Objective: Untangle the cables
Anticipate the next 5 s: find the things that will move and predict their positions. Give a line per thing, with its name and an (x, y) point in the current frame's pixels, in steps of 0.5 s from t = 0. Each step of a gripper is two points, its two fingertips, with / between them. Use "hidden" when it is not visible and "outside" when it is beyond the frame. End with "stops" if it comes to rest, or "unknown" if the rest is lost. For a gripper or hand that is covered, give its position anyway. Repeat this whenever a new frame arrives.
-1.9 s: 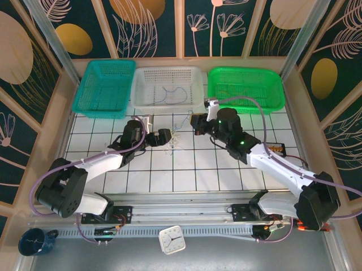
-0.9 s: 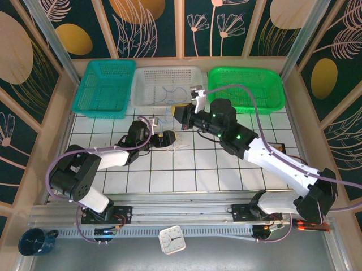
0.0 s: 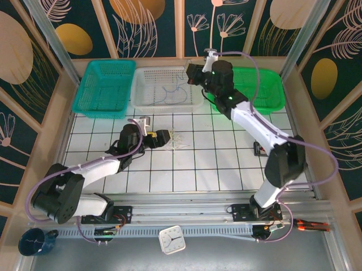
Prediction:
blue cable: (180, 84) (179, 94) (177, 96) (175, 97) stops
robot's left gripper: (155, 134)/(169, 133) (147, 130)/(162, 127) (143, 128)/(158, 125) (139, 129)/(155, 125) (152, 145)/(161, 137) (163, 148)/(165, 140) (162, 149)/(163, 142) (163, 155)/(165, 148) (165, 155)/(166, 148) (166, 153)/(167, 146) (167, 151)/(167, 148)
robot's right gripper: (189, 65)/(189, 65) (174, 65)/(182, 67) (176, 77)/(184, 78) (182, 116)/(190, 115) (184, 135)/(192, 135) (186, 136)/(194, 136) stops

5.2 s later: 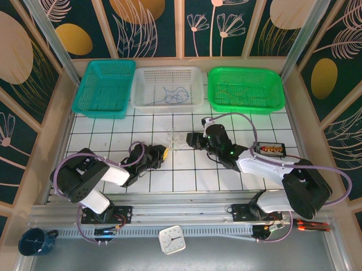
white cable: (175, 142) (175, 142) (175, 142) (175, 142) (175, 142) (175, 141) (177, 138) (178, 135) (180, 119) (182, 103) (189, 74)
robot's left gripper: (167, 150)/(167, 148) (167, 145)/(167, 145) (164, 149)/(165, 145) (164, 154)/(166, 150) (167, 152)/(168, 149) (168, 151)/(168, 151) (172, 136)/(172, 136) (175, 127)/(175, 127) (179, 122)/(179, 122) (179, 106)/(179, 106) (175, 78)/(175, 78)
robot's right gripper: (188, 135)/(196, 135) (188, 135)/(196, 135) (188, 135)/(196, 135) (188, 135)/(196, 135) (188, 135)/(196, 135) (188, 135)/(196, 135) (188, 135)/(196, 135) (189, 134)/(198, 133) (178, 143)/(187, 140) (176, 131)/(186, 130) (187, 132)/(190, 133)

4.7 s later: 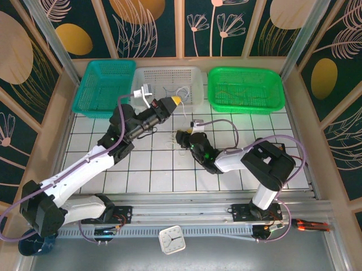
white cable: (183, 97) (193, 58) (158, 62) (122, 66) (100, 76) (101, 98) (101, 102) stops
robot's left gripper: (179, 99)/(179, 99) (170, 68)/(170, 68) (139, 53)/(139, 53) (100, 52)/(100, 52) (81, 68)/(81, 68) (88, 81)/(102, 69) (132, 113)/(146, 106) (160, 139)/(171, 139) (165, 139)/(173, 141) (162, 137)/(172, 139) (166, 144)/(174, 146)
robot's right gripper: (180, 130)/(187, 131) (189, 135)/(192, 135) (187, 134)/(196, 135) (189, 131)/(199, 132) (193, 132)/(204, 133) (190, 137)/(200, 138) (184, 145)/(194, 144) (192, 138)/(201, 138) (198, 137)/(207, 138) stops

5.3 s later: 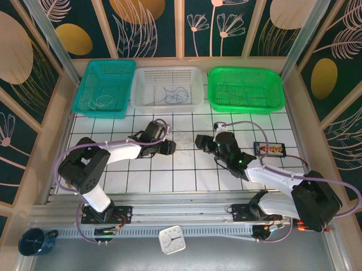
white cable: (183, 145) (183, 145) (184, 136) (186, 128) (190, 115) (192, 109) (193, 110) (195, 111) (193, 109) (188, 107) (171, 96)
robot's left gripper: (166, 145)/(173, 147) (170, 143)/(173, 144) (174, 130)/(174, 130) (183, 121)/(183, 121) (182, 111)/(182, 111) (182, 104)/(182, 104) (181, 104)/(181, 104) (182, 104)/(182, 104) (182, 103)/(182, 103) (178, 87)/(178, 87) (156, 68)/(156, 68)
robot's right gripper: (198, 136)/(207, 137) (198, 137)/(207, 139) (193, 137)/(202, 137) (188, 132)/(198, 130) (192, 131)/(202, 129) (199, 132)/(209, 131) (211, 126)/(221, 126) (206, 120)/(216, 121) (198, 120)/(206, 121) (194, 132)/(194, 132) (192, 133)/(195, 134)

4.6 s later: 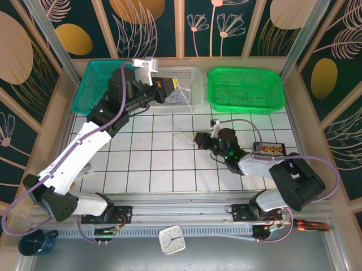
white cable: (187, 106) (167, 93) (122, 72) (101, 75) (103, 94) hidden hidden hidden (105, 98) stops
white cable: (178, 134) (178, 134) (178, 134) (178, 134) (178, 134) (179, 134) (180, 134) (180, 130) (180, 126) (178, 127) (177, 128)
robot's left gripper: (174, 80)/(174, 80) (150, 64)/(150, 64) (98, 35)/(98, 35) (81, 43)/(81, 43) (80, 69)/(100, 61) (98, 74)/(116, 66) (126, 102)/(141, 96) (145, 120)/(159, 115) (160, 129)/(169, 125) (165, 130)/(172, 127) (169, 131)/(172, 129)
robot's right gripper: (195, 134)/(195, 135) (192, 134)/(195, 134) (192, 135)/(197, 136) (195, 133)/(201, 134) (187, 131)/(194, 132) (178, 132)/(187, 134) (184, 131)/(184, 131) (187, 125)/(187, 125) (186, 126)/(187, 126) (183, 127)/(183, 127) (182, 128)/(182, 128)

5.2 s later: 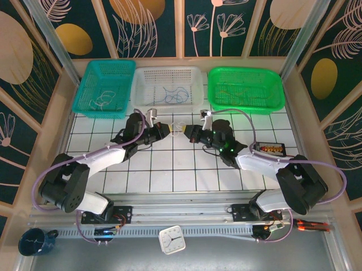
white cable: (177, 128) (178, 127) (178, 126) (184, 132) (183, 129) (182, 128) (183, 127) (184, 123) (185, 117) (183, 114) (181, 113)
robot's left gripper: (171, 128)/(171, 128) (174, 119)/(174, 119) (175, 118)/(175, 118) (175, 114)/(175, 114) (175, 112)/(175, 112) (175, 112)/(175, 112) (174, 116)/(174, 116) (172, 120)/(176, 117) (166, 129)/(175, 127) (163, 133)/(174, 136) (162, 129)/(173, 137)
robot's right gripper: (184, 127)/(184, 127) (196, 128)/(196, 128) (195, 127)/(197, 128) (195, 129)/(201, 131) (185, 121)/(190, 122) (182, 117)/(185, 117) (186, 114)/(186, 114) (189, 106)/(189, 106) (189, 96)/(189, 96) (186, 92)/(186, 92) (183, 92)/(183, 92)

